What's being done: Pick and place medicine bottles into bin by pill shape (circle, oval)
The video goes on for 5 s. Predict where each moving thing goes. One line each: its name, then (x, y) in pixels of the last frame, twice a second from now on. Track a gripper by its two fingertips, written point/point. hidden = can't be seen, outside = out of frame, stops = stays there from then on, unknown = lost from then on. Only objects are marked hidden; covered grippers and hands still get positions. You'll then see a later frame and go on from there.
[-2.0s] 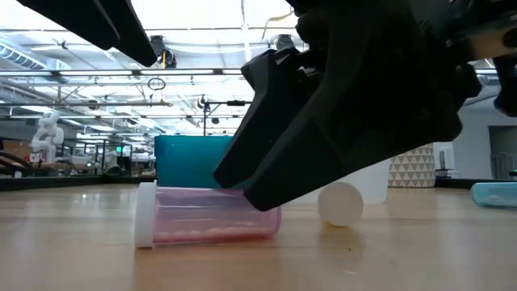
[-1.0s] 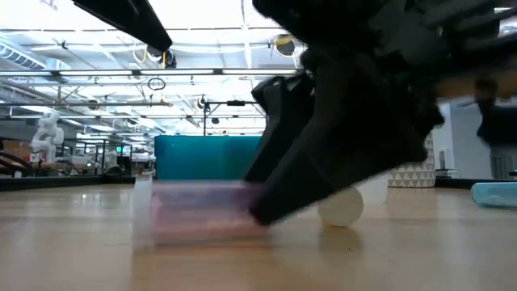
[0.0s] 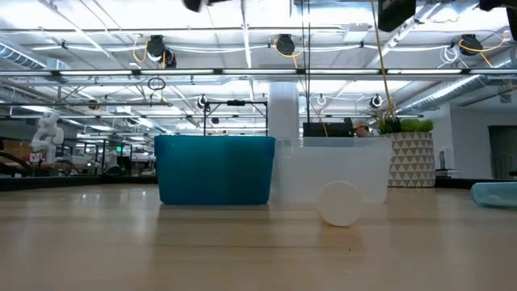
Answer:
robot's left gripper: outside outside outside outside outside outside outside (329, 26)/(333, 15) (318, 61)/(323, 52) (317, 64)/(321, 56) (321, 57)/(325, 47)
robot's right gripper: outside outside outside outside outside outside outside/(343, 28) outside/(349, 14) outside/(316, 21) (312, 7)/(305, 34) (313, 14)/(309, 28)

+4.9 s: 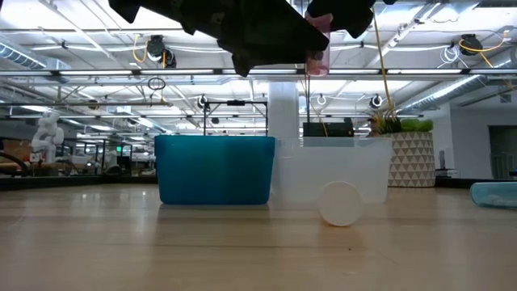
pink pill bottle with white cap: (318, 43) (311, 50) (305, 57) hidden hidden hidden hidden hidden hidden hidden hidden
robot's left gripper: (320, 57)/(325, 47) (319, 58)/(324, 48) (255, 69)/(261, 58) (243, 61)/(249, 55) (243, 71)/(249, 64) (244, 71)/(249, 63) (244, 71)/(249, 63) (244, 70)/(249, 62) (245, 70)/(251, 61) (243, 73)/(248, 64) (243, 73)/(247, 65)
robot's right gripper: (314, 13)/(309, 29) (314, 14)/(310, 28) (296, 46)/(295, 54) (285, 102)/(287, 106) (289, 138)/(290, 139) (284, 155)/(286, 155) (285, 129)/(287, 133) (307, 94)/(309, 96) (323, 115)/(323, 113) (314, 139)/(310, 136) (313, 163)/(305, 159)

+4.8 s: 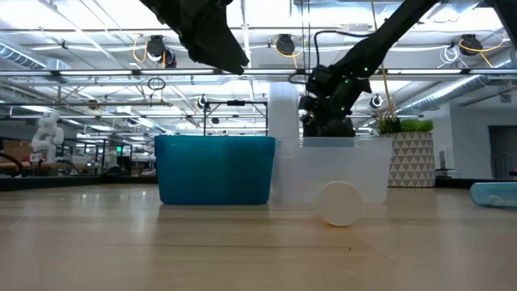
salmon-red pill bottle: hidden hidden hidden hidden (320, 87) (335, 33) (338, 10) (331, 4) (327, 6) stops
robot's left gripper: (243, 73)/(248, 65) (243, 73)/(247, 66) (243, 73)/(247, 66) (243, 73)/(247, 66) (253, 65)/(260, 56) (299, 51)/(312, 36) (331, 41)/(346, 17) (335, 31)/(349, 2) (337, 28)/(346, 8) (338, 32)/(347, 13) (337, 39)/(349, 16)
robot's right gripper: (311, 152)/(304, 149) (310, 176)/(302, 171) (312, 181)/(308, 179) (314, 148)/(312, 147) (321, 87)/(320, 91) (337, 28)/(333, 36) outside/(335, 9) (332, 2)/(326, 12) (327, 3)/(321, 14) stops

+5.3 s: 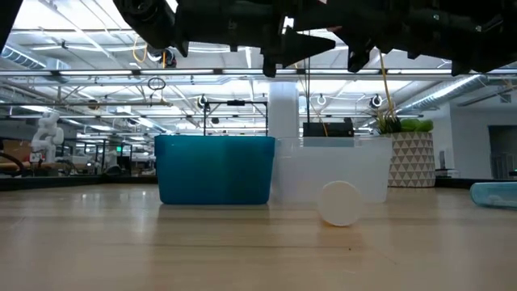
salmon-red pill bottle: (325, 9) (325, 11) (325, 14) (325, 14) (325, 28) (325, 41) (323, 51) (321, 60) (320, 65) stops
robot's left gripper: (334, 42)/(347, 19) (335, 40)/(345, 23) (337, 37)/(343, 26) (338, 38)/(343, 28) (336, 49)/(342, 40) (332, 72)/(337, 65) (329, 81)/(335, 74) (326, 91)/(331, 85) (324, 94)/(329, 88) stops
robot's right gripper: (326, 5)/(321, 16) (326, 10)/(321, 20) (325, 12)/(320, 23) (325, 13)/(318, 28) (341, 15)/(326, 47) (355, 8)/(347, 38) outside/(329, 2) outside/(341, 9) (334, 27)/(325, 40) (322, 42)/(316, 51) (325, 59)/(321, 64)

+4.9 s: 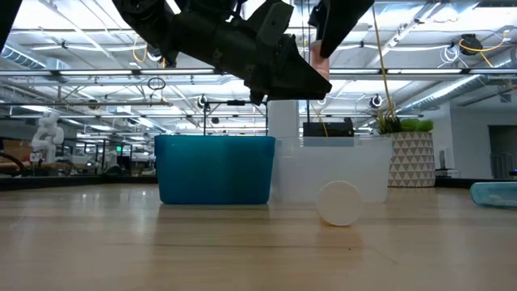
salmon-red pill bottle: (320, 65) (318, 65) (322, 68) (320, 99) (313, 133) hidden hidden hidden hidden hidden hidden
robot's left gripper: (324, 94)/(329, 89) (323, 95)/(329, 89) (301, 90)/(311, 77) (227, 77)/(231, 69) (194, 83)/(200, 84) (200, 79)/(206, 78) (202, 77)/(209, 75) (202, 77)/(209, 75) (207, 73)/(212, 69) (214, 66)/(219, 62) (217, 64)/(223, 59)
robot's right gripper: (326, 57)/(321, 62) (322, 58)/(318, 62) (328, 61)/(324, 65) (325, 83)/(321, 85) (317, 122)/(315, 123) (321, 158)/(320, 157) (322, 161)/(321, 160) (320, 143)/(317, 142) (378, 67)/(373, 77) (452, 46)/(440, 63) outside/(513, 128)

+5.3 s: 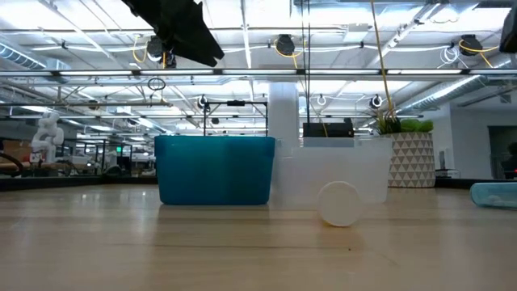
robot's left gripper: (216, 65)/(223, 58) (219, 62)/(226, 54) (219, 62)/(226, 54) (219, 62)/(226, 54) (218, 62)/(225, 55) (219, 62)/(226, 54) (219, 60)/(225, 52) (219, 60)/(225, 52) (219, 59)/(226, 52) (224, 54)/(230, 45) (239, 51)/(244, 39)
robot's right gripper: outside outside outside outside outside (484, 140)/(478, 148) outside outside outside outside outside

